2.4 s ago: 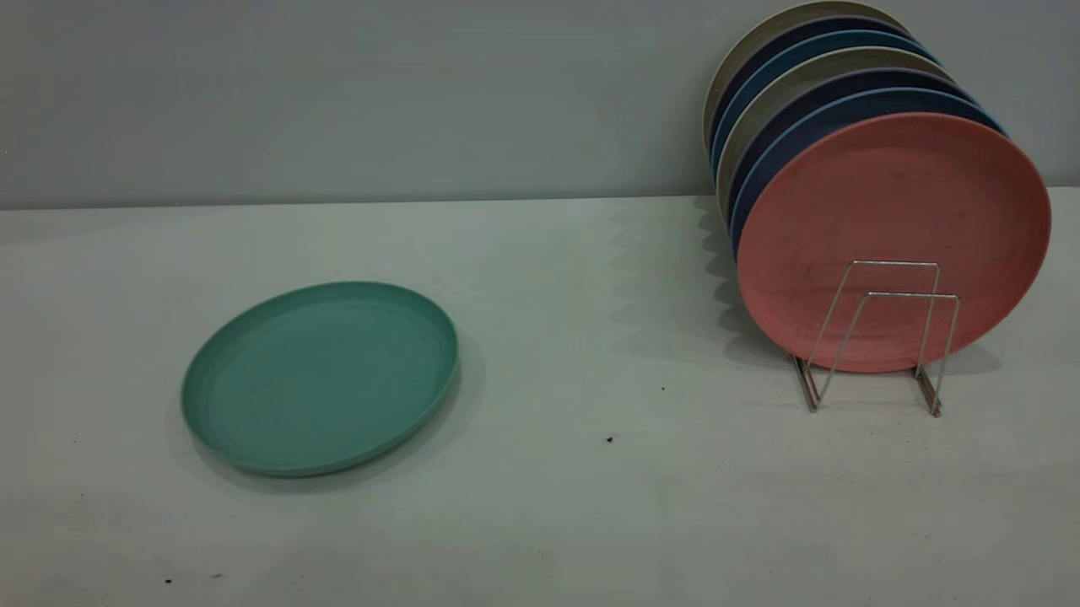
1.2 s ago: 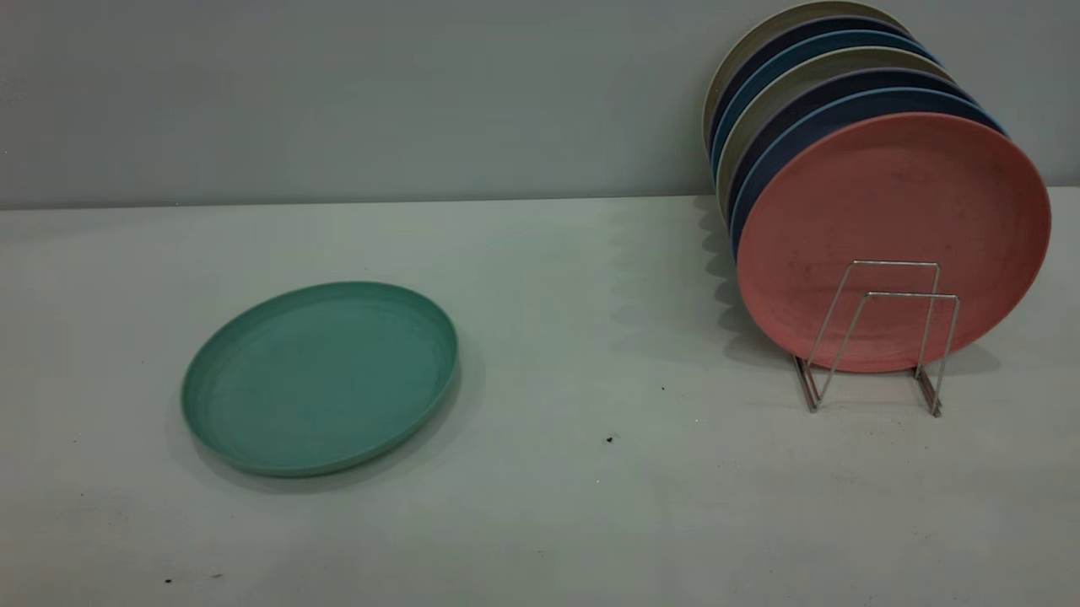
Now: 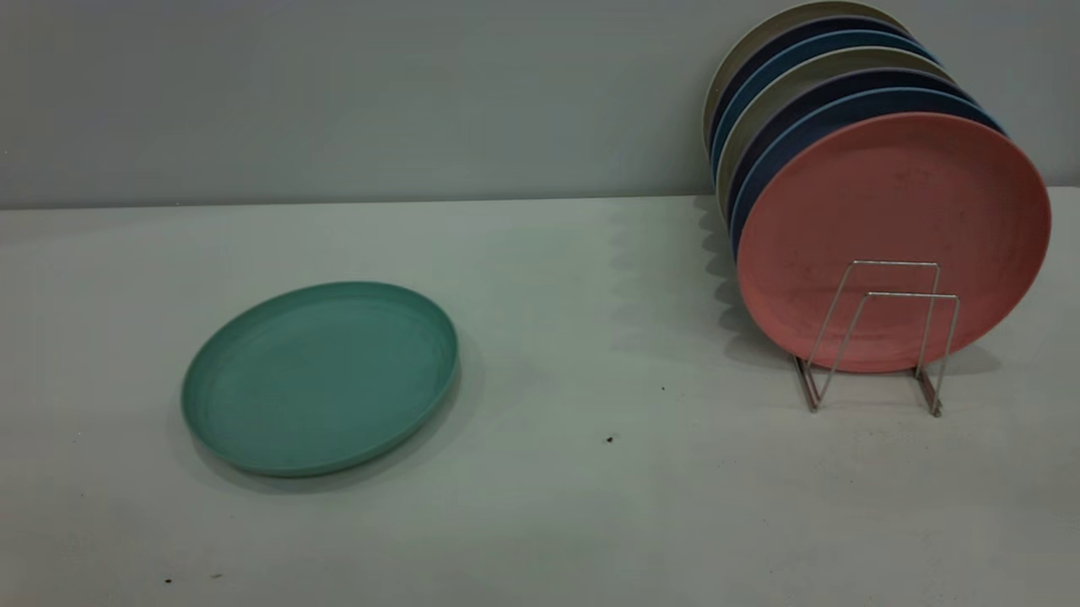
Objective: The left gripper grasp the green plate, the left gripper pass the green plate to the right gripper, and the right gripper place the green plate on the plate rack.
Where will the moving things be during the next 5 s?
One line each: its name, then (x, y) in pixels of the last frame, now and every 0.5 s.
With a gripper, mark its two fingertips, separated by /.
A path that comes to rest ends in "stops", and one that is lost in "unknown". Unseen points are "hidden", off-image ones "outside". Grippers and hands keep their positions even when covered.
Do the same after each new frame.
green plate: (321, 378) (321, 378) (321, 378) (321, 378) (321, 378) (321, 378) (321, 378) (323, 376) (335, 376) (377, 379) (458, 405)
robot's left gripper: outside outside outside outside/(13, 282) (105, 357)/(156, 335) (181, 403)/(227, 379) (197, 412)/(230, 393) (204, 402)/(225, 390) (218, 389)/(219, 388) (266, 371)/(267, 371) (362, 378)/(363, 378)
robot's right gripper: outside outside (745, 81)/(799, 84) (533, 225)/(588, 224) (522, 279)/(575, 279) (522, 276)/(575, 276) (521, 275)/(576, 278) (593, 287)/(645, 300) (617, 280)/(667, 294) (640, 270)/(688, 288) (618, 295)/(662, 316)

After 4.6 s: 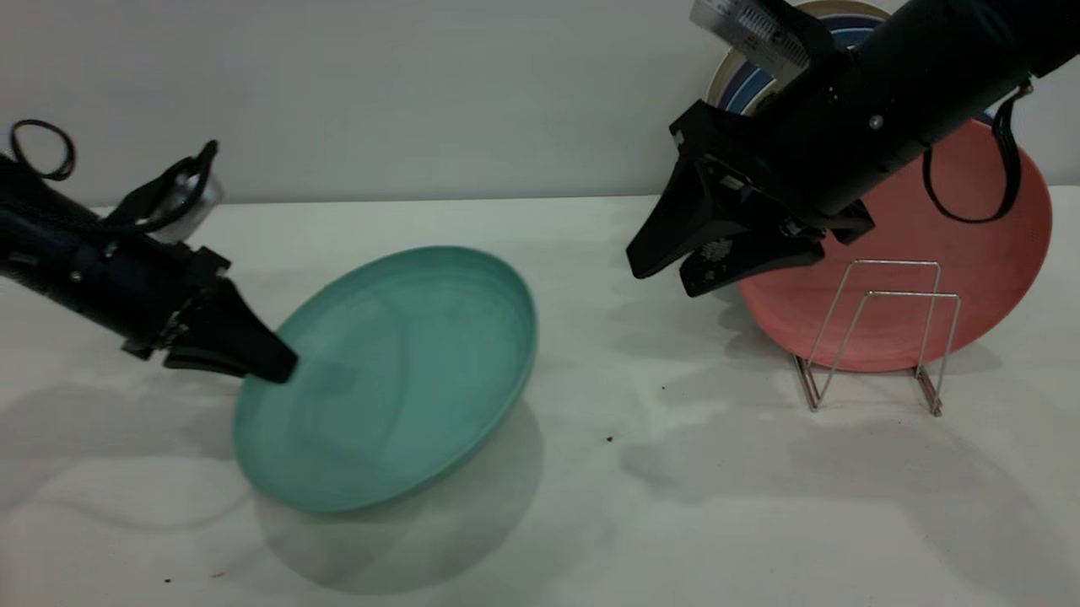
green plate: (386, 379) (475, 409) (526, 386) (545, 374) (566, 381) (593, 396) (656, 304) (808, 161) (902, 121) (921, 143) (914, 163)
robot's left gripper: (285, 369)/(286, 369) (372, 381)/(372, 380) (415, 370)/(416, 370) (439, 353)/(442, 351) (433, 361)/(462, 334) (443, 357)/(462, 326) (361, 340)/(379, 304) stops
robot's right gripper: (638, 263)/(685, 282) (618, 303)/(662, 323) (618, 303)/(661, 323) (644, 318)/(654, 322) (645, 322)/(651, 324) (661, 333)/(667, 334) (733, 247)/(738, 245) (852, 43)/(852, 35) (972, 21)/(974, 12) (983, 59)/(984, 50) (970, 57)/(972, 48)

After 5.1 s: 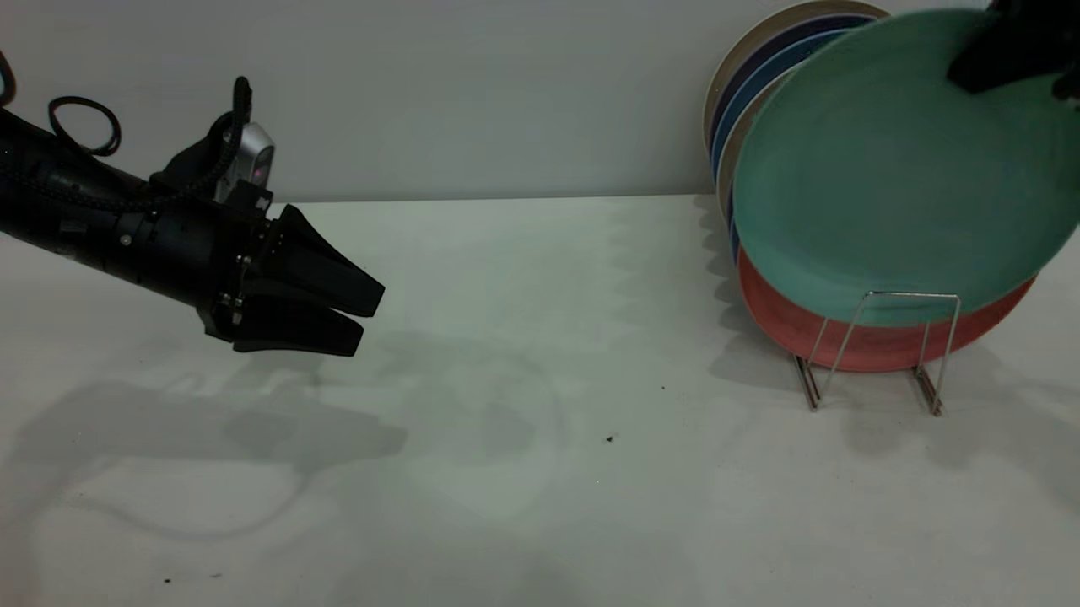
green plate: (911, 167) (908, 231) (913, 271) stops
robot's left gripper: (357, 341)/(375, 302) (358, 340)/(375, 300) (348, 316)/(362, 271) (182, 51)/outside outside outside outside outside outside outside outside
robot's right gripper: (963, 78)/(965, 68) (955, 108)/(962, 69) (940, 95)/(948, 58) outside outside outside outside outside outside outside outside

